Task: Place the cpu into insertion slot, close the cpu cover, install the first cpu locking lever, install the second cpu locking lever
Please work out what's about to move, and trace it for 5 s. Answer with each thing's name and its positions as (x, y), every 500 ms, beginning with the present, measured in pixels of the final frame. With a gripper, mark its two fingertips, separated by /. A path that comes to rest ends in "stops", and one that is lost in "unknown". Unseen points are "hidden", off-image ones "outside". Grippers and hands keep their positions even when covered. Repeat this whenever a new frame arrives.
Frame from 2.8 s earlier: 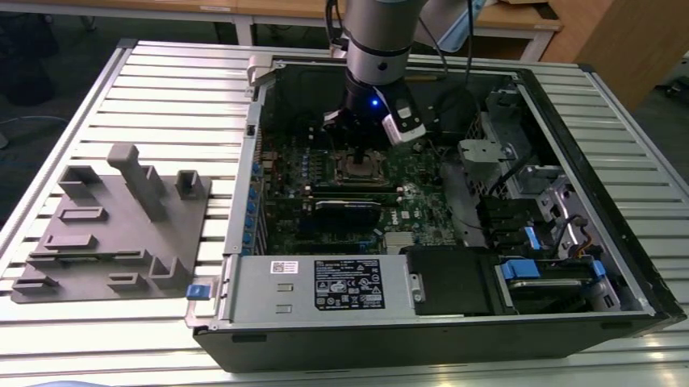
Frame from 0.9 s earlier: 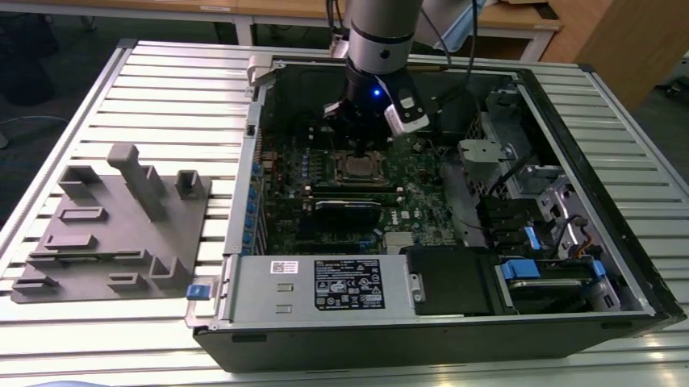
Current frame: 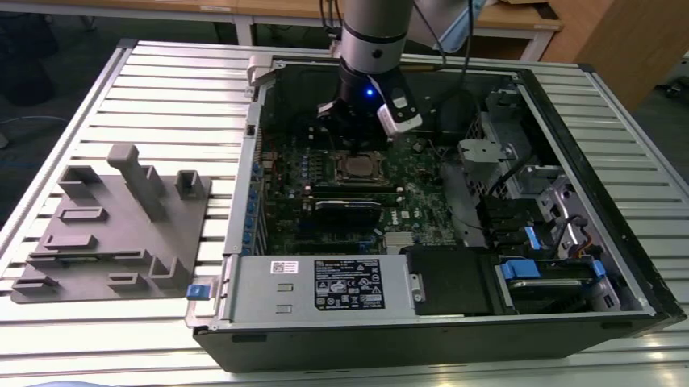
gripper: (355, 153)/(355, 153) (347, 153)/(347, 153) (345, 152)/(345, 152) (344, 148)/(344, 148) (338, 148)/(338, 148) (334, 148)/(333, 148) (334, 145)/(334, 145) (334, 139)/(334, 139) (332, 139)/(331, 139) (325, 139)/(325, 139) (323, 138)/(322, 138)

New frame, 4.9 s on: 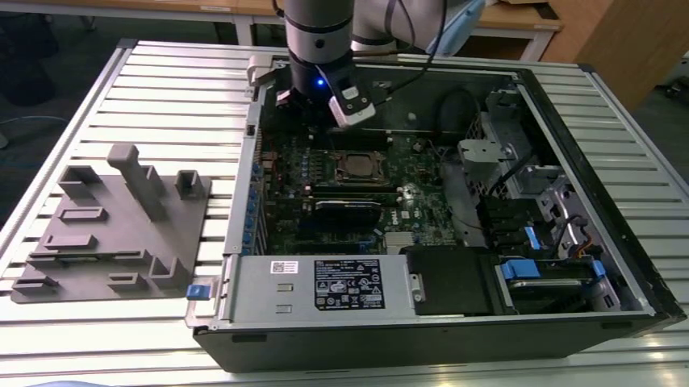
metal cpu locking lever: (321, 139) (321, 139) (321, 139) (321, 138) (323, 137) (329, 136) (338, 136) (351, 141) stops
gripper: (323, 139)/(323, 139) (321, 136)/(321, 136) (318, 133)/(318, 133) (318, 127)/(318, 127) (319, 127)/(319, 127) (324, 128)/(324, 128) (331, 128)/(331, 128) (338, 128)/(338, 128) (340, 130)/(340, 130) (344, 132)/(344, 132) (345, 134)/(345, 134)

